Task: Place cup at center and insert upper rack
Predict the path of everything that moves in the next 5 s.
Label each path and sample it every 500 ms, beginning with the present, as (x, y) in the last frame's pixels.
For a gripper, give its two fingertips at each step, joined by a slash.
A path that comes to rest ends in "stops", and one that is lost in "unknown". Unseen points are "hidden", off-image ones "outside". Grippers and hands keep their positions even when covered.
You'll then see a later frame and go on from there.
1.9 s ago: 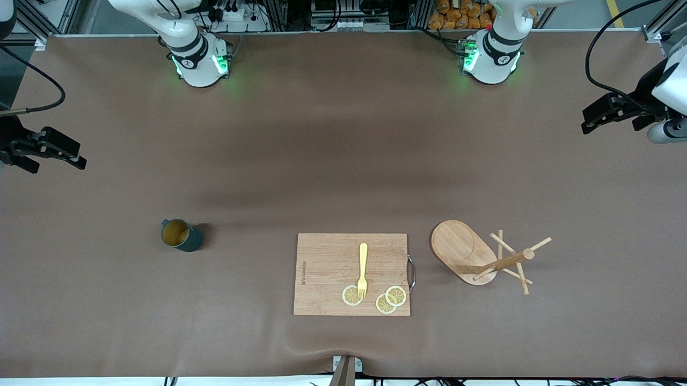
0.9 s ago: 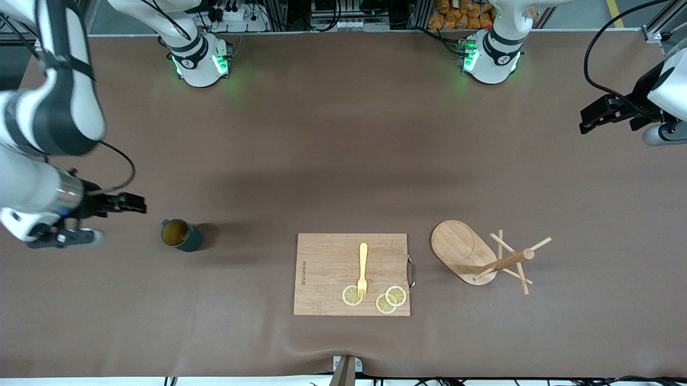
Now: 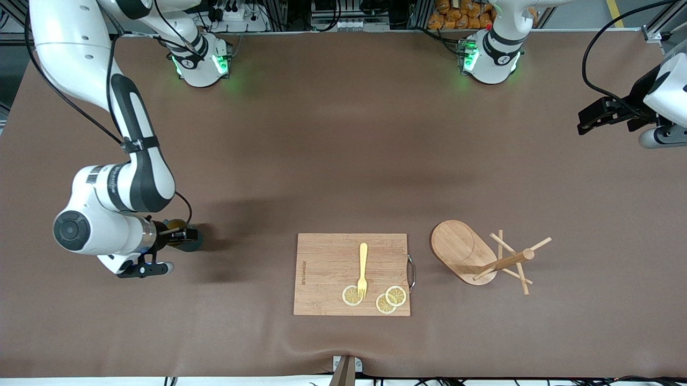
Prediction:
dark teal mug: (180, 235) (181, 235) (182, 235) (184, 235) (203, 230) (242, 215) (270, 200) hidden hidden hidden hidden
robot's left gripper: (581, 131)/(627, 128) (579, 132)/(625, 128) (579, 132)/(625, 128) (579, 132)/(625, 128) (580, 132)/(625, 128) (580, 132)/(625, 128) (584, 132)/(629, 128) (592, 133)/(636, 127) (597, 133)/(642, 127) (608, 134)/(653, 126) (619, 134)/(663, 124)
robot's right gripper: (166, 240)/(193, 237) (176, 235)/(200, 234) (187, 233)/(193, 233) (187, 233)/(188, 233) (203, 230)/(205, 230) (244, 215)/(245, 215) (294, 189)/(296, 189) (338, 171)/(340, 171) (356, 161)/(358, 162) (357, 163)/(359, 163) (362, 159)/(363, 160)

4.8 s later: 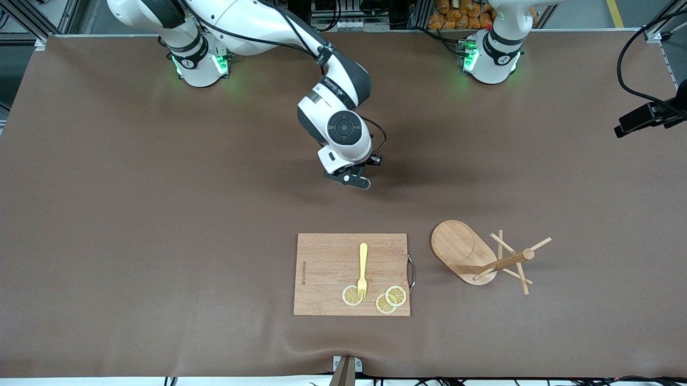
robot's left gripper: (618, 134)/(662, 125) (626, 134)/(669, 123) (627, 134)/(670, 123) (623, 132)/(667, 122) (560, 121)/(606, 119) (498, 114)/(543, 104) (452, 104)/(492, 88) (415, 99)/(449, 77) (373, 103)/(401, 82) (351, 118)/(375, 98) (341, 131)/(361, 111)
robot's right gripper: (360, 161)/(362, 161) (361, 161)/(363, 161) (361, 162)/(364, 163) (353, 160)/(372, 165) (348, 160)/(377, 168) (285, 166)/(319, 175) (142, 177)/(183, 180) (21, 174)/(68, 172) (39, 154)/(82, 152) (41, 161)/(84, 159) (15, 163)/(63, 160)

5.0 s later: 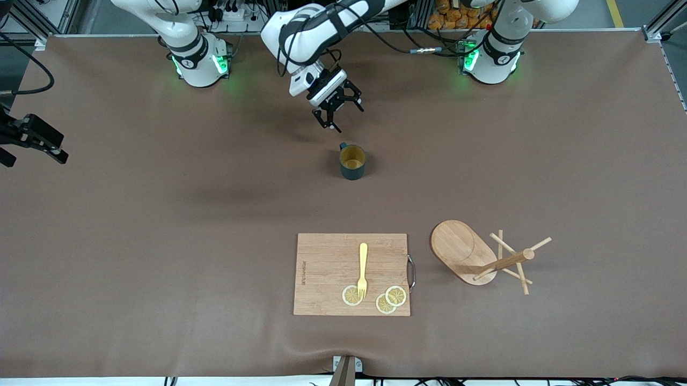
robot's left gripper: (341, 131)/(361, 111) (334, 138)/(354, 120) (333, 141)/(353, 125) (335, 152)/(352, 138) (336, 156)/(351, 144) (338, 157)/(351, 147) (341, 157)/(350, 150) (343, 156)/(349, 152) (343, 158)/(348, 154) (341, 158)/(345, 154) (338, 153)/(343, 149)
robot's right gripper: (14, 163)/(63, 160) (26, 157)/(73, 154) (33, 154)/(79, 151) stops

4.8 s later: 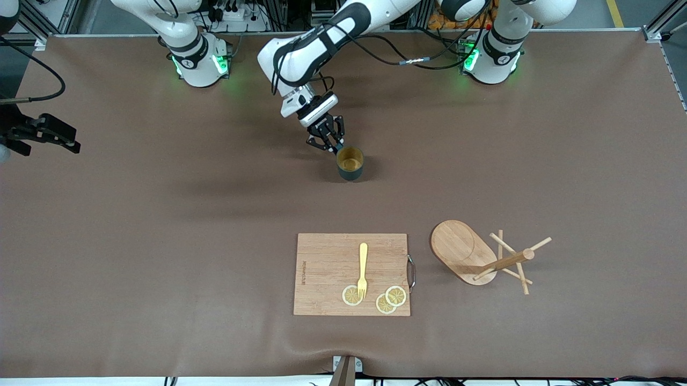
dark teal mug: (349, 163) (352, 157) (354, 154) (356, 150) (357, 153) (371, 168) (387, 182) (400, 191) (412, 200) (424, 208) (431, 213)
robot's left gripper: (339, 155)/(343, 151) (338, 149)/(343, 144) (349, 140)/(354, 134) (346, 136)/(351, 130) (341, 140)/(345, 134) (360, 159)/(364, 153) (377, 172)/(381, 165) (402, 188)/(405, 181) (415, 195)/(418, 188) (423, 200)/(426, 192) (433, 205)/(435, 197)

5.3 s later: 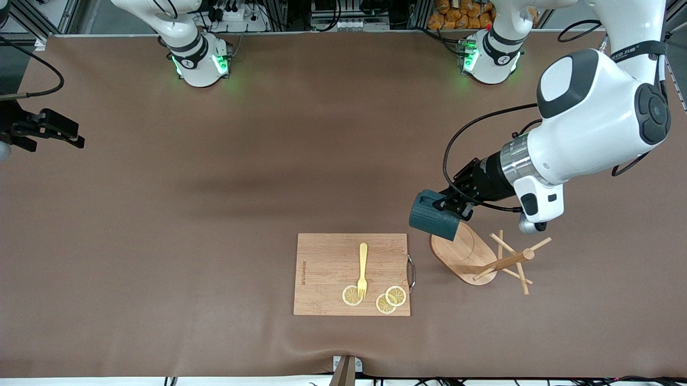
dark teal mug: (436, 216) (446, 221) (453, 230) (469, 224) (474, 226) (482, 230) (487, 233) (492, 237) stops
robot's left gripper: (436, 206)/(438, 199) (448, 214)/(451, 206) (458, 224)/(459, 216) (477, 217)/(479, 210) (484, 221)/(485, 214) (498, 225)/(499, 218) (500, 228)/(500, 221) (505, 231)/(505, 224) (508, 232)/(508, 226) (508, 233)/(508, 226) (518, 245)/(515, 220)

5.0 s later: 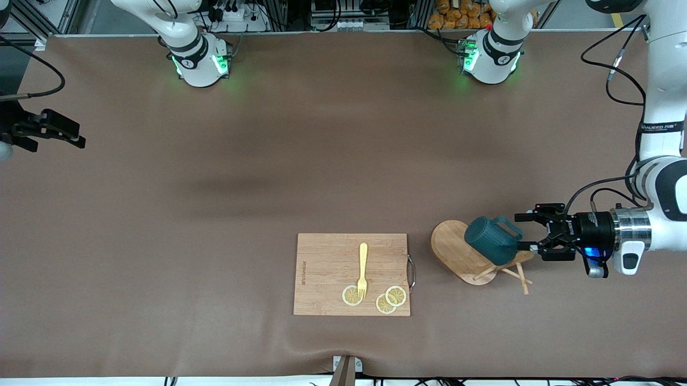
robot's left gripper: (518, 245)/(515, 219) (538, 244)/(533, 213) (561, 231)/(555, 198) (581, 213)/(578, 183) (580, 197)/(589, 170) (582, 186)/(606, 167) (586, 171)/(621, 158) (583, 165)/(621, 152) (575, 155)/(612, 142) (568, 141)/(606, 129) (572, 135)/(613, 126)

